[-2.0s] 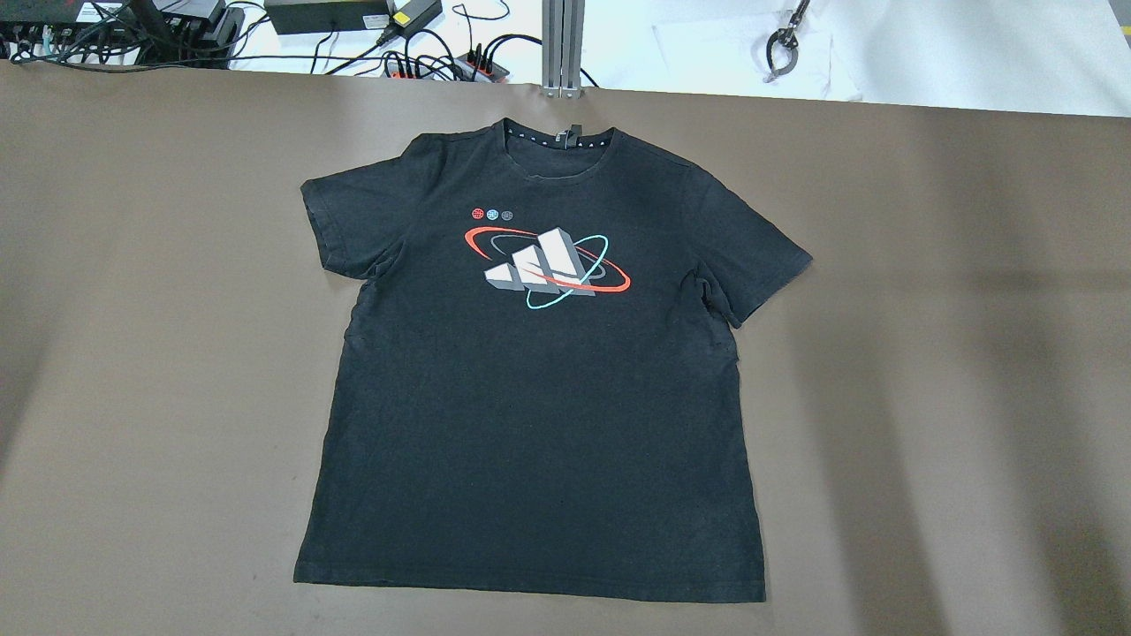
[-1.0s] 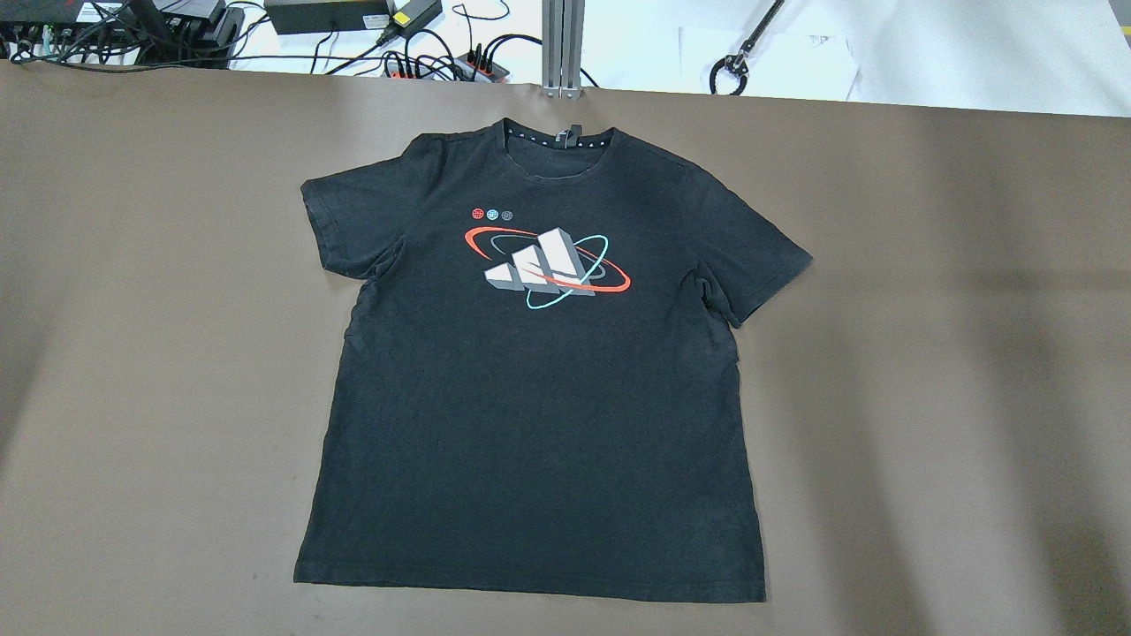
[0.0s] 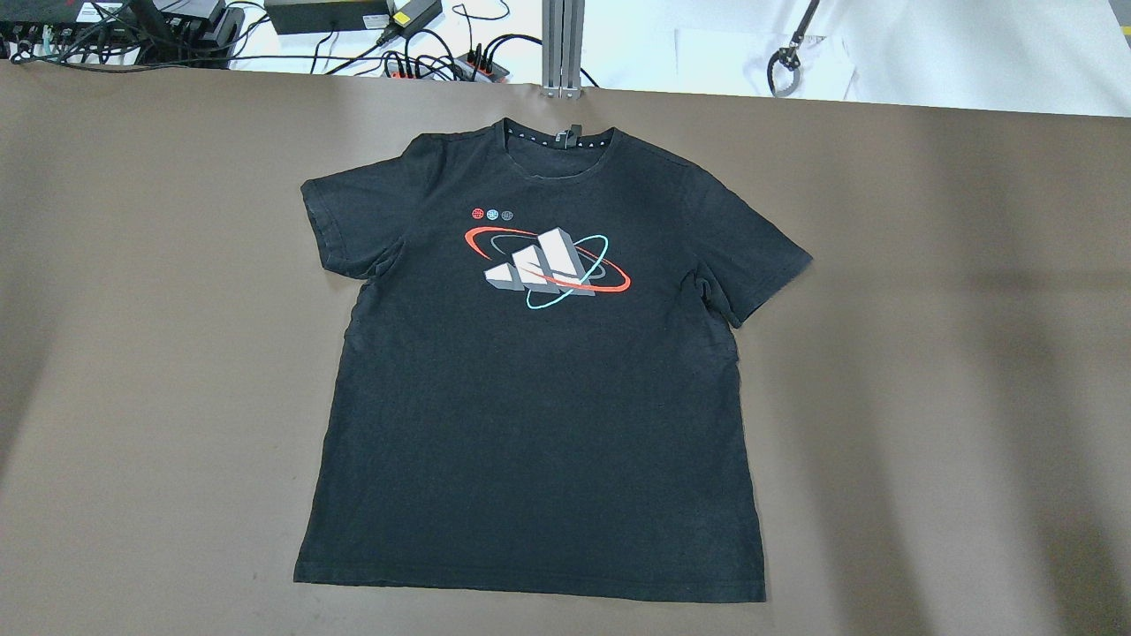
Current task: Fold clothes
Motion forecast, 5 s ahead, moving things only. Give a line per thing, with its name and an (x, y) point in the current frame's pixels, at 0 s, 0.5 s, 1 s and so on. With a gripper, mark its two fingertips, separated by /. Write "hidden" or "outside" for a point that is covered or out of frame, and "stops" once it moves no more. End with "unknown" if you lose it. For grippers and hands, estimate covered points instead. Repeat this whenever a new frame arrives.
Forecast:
robot's left gripper: outside outside (91, 107)/(144, 147) (261, 159)/(308, 190) (285, 176)/(336, 192) (275, 187)/(326, 199) (298, 172)/(347, 185) (305, 161)/(349, 185) (294, 167)/(336, 196) (299, 174)/(329, 195) (308, 176)/(308, 176)
robot's right gripper: outside outside (973, 233)/(1033, 197) (845, 249)/(901, 222) (825, 256)/(881, 231) stops

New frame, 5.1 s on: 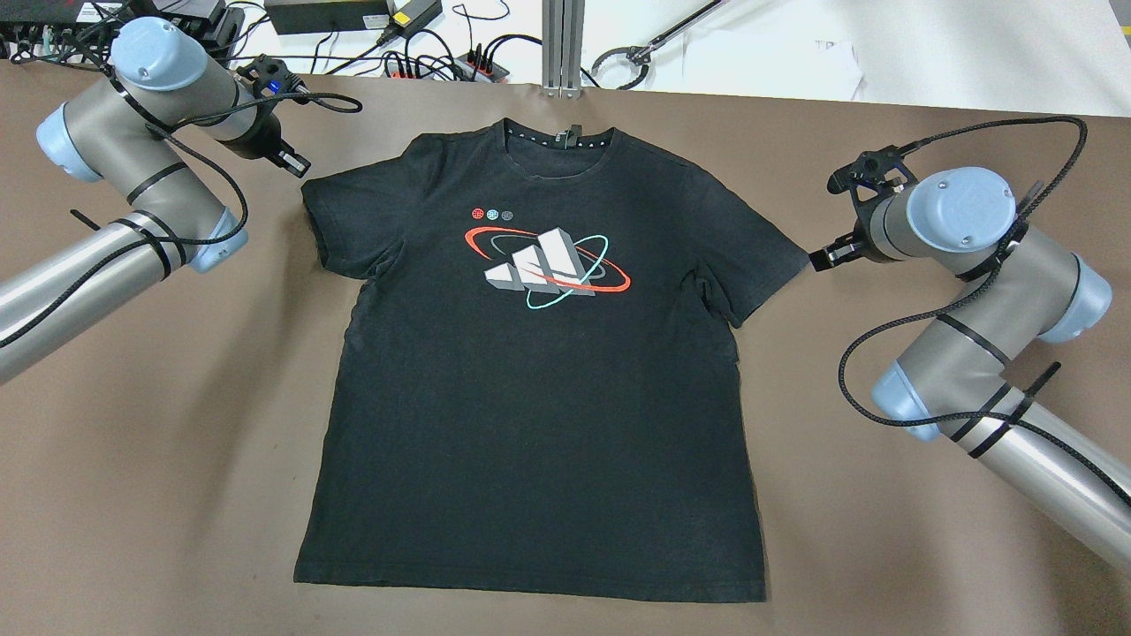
robot's left gripper: (305, 172)/(305, 172) (306, 161)/(307, 162) (290, 166)/(317, 183) (296, 175)/(320, 191) (302, 181)/(323, 194) (305, 186)/(324, 199) (314, 189)/(316, 190) (335, 159)/(336, 159) (443, 195)/(445, 196) (488, 229)/(490, 229) (495, 215)/(497, 215)

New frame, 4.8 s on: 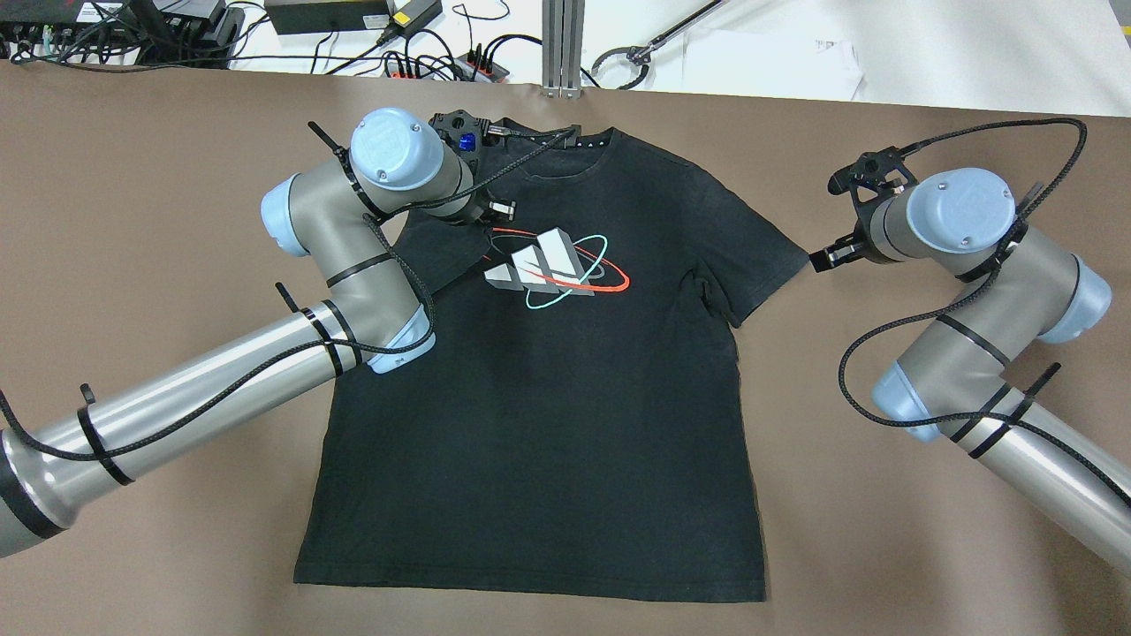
robot's left gripper: (490, 220)/(492, 220) (503, 222)/(504, 222) (510, 230)/(514, 231) (504, 226)/(542, 227) (496, 233)/(553, 236) (498, 238)/(555, 241) (499, 241)/(555, 244) (498, 241)/(555, 244) (497, 241)/(553, 244) (495, 234)/(552, 238) (458, 205)/(513, 212)
robot's right gripper: (824, 257)/(880, 232) (824, 257)/(880, 232) (824, 257)/(880, 233) (807, 251)/(862, 230) (777, 247)/(828, 242) (789, 255)/(835, 258) (787, 258)/(824, 263) (785, 257)/(817, 261) (792, 258)/(803, 259) (781, 245)/(782, 245) (719, 195)/(720, 195)

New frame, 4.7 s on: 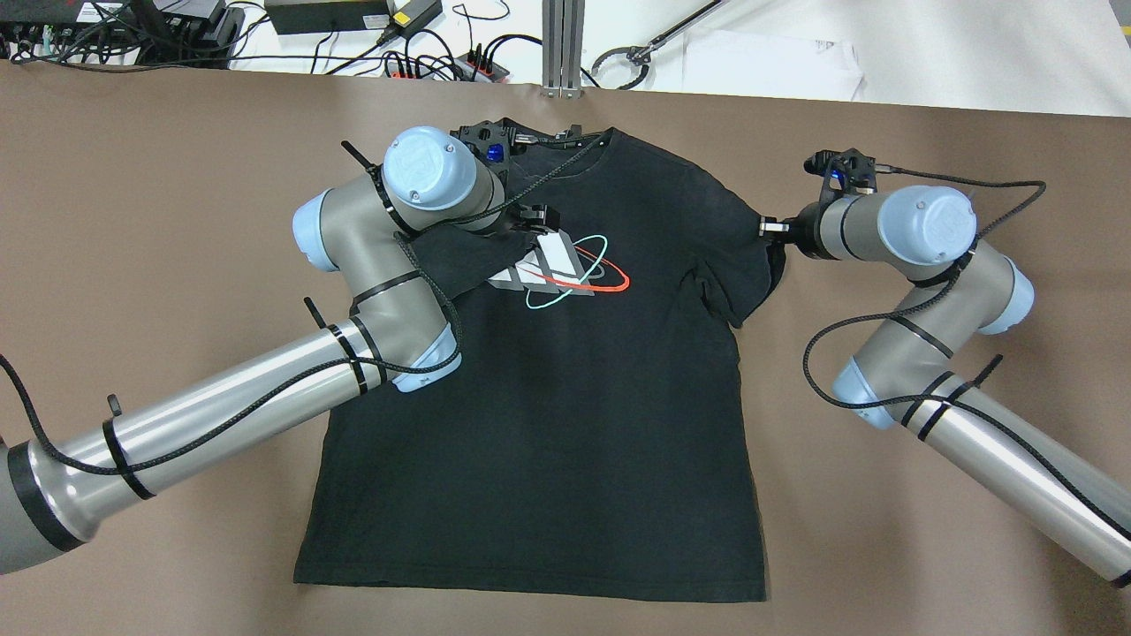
robot's left gripper: (490, 225)/(546, 229) (439, 199)/(493, 208) (424, 196)/(477, 206) (424, 196)/(478, 207) (438, 194)/(493, 202) (427, 230)/(483, 231) (373, 341)/(428, 330) (316, 476)/(372, 463) (277, 578)/(332, 565) (289, 590)/(334, 580) (307, 580)/(317, 577)
robot's right gripper: (768, 233)/(768, 234) (691, 177)/(691, 177) (607, 198)/(608, 199) (587, 226)/(588, 226) (568, 220)/(610, 232) (598, 251)/(656, 264) (625, 351)/(685, 370) (657, 443)/(714, 466) (715, 481)/(766, 507) stops

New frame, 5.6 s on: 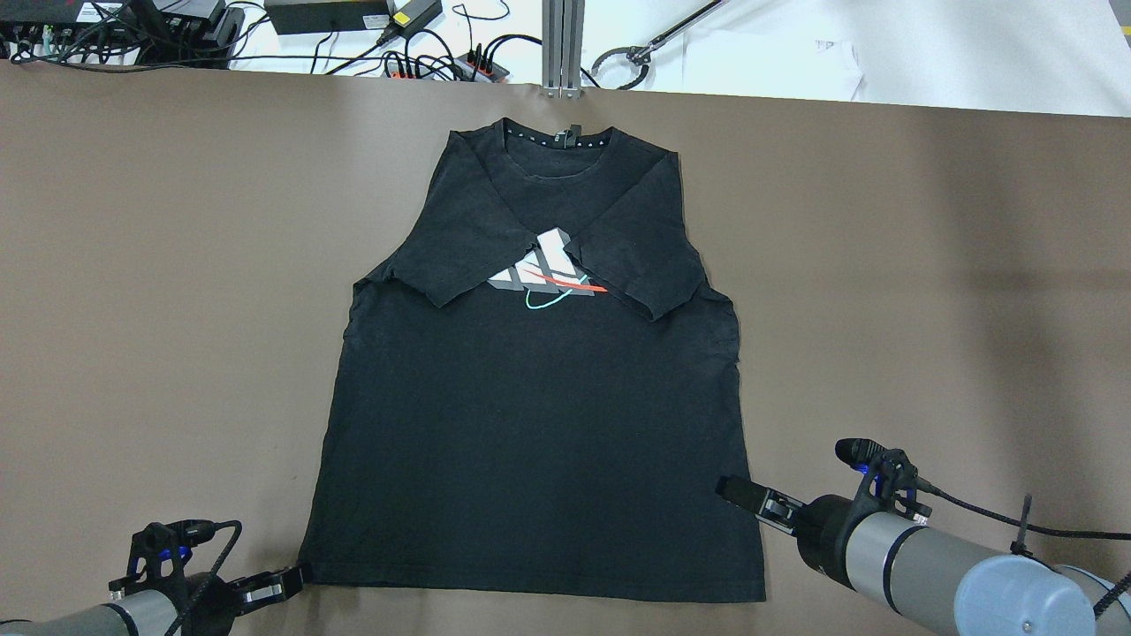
black printed T-shirt: (539, 385) (539, 385) (539, 385) (539, 385) (539, 385) (539, 385) (539, 385) (539, 385) (541, 371) (547, 339) (544, 369)
robot's left gripper: (294, 573)/(315, 569) (299, 570)/(315, 566) (305, 568)/(312, 566) (308, 568)/(310, 568) (309, 568)/(311, 567) (311, 568)/(313, 567) (313, 567)/(315, 567) (314, 559)/(315, 559) (336, 510)/(337, 509) (408, 365)/(410, 365) (348, 405)/(350, 405)
robot's right gripper: (720, 483)/(771, 509) (720, 483)/(771, 509) (721, 484)/(772, 511) (739, 525)/(790, 546) (743, 569)/(782, 581) (730, 579)/(763, 589) (731, 584)/(754, 591) (737, 585)/(738, 586) (722, 544)/(724, 544) (706, 420)/(708, 420) (725, 506)/(726, 506)

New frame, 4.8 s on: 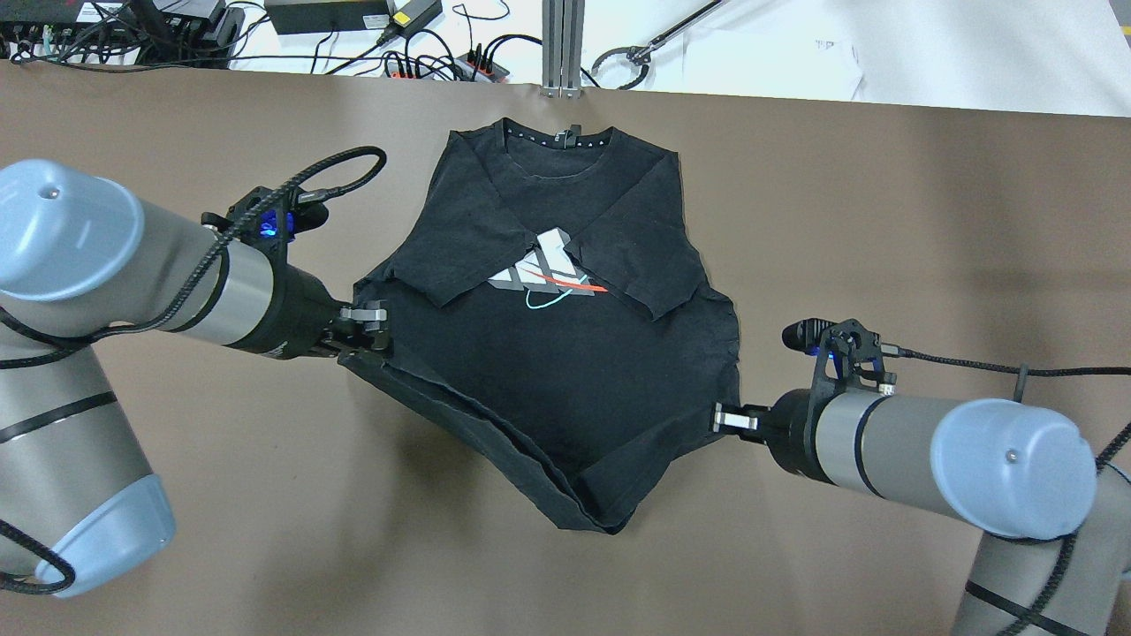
black printed T-shirt: (551, 325) (534, 428) (522, 487) (529, 466) (535, 443) (540, 422) (534, 409) stops
robot's left gripper: (390, 349)/(392, 349) (278, 542)/(280, 543) (247, 621)/(249, 622) (314, 435)/(315, 435) (304, 322)/(306, 321) (350, 265)/(352, 265) (369, 244)/(371, 244) (369, 246)/(372, 246) (317, 276)/(358, 280) (281, 363)/(334, 377) (284, 415)/(335, 432)
robot's right gripper: (714, 415)/(715, 415) outside outside (746, 579)/(748, 579) (779, 458)/(781, 458) (786, 400)/(787, 401) (753, 372)/(755, 372) (749, 366)/(756, 367) (733, 349)/(795, 358) (716, 368)/(781, 376) (712, 374)/(776, 381)

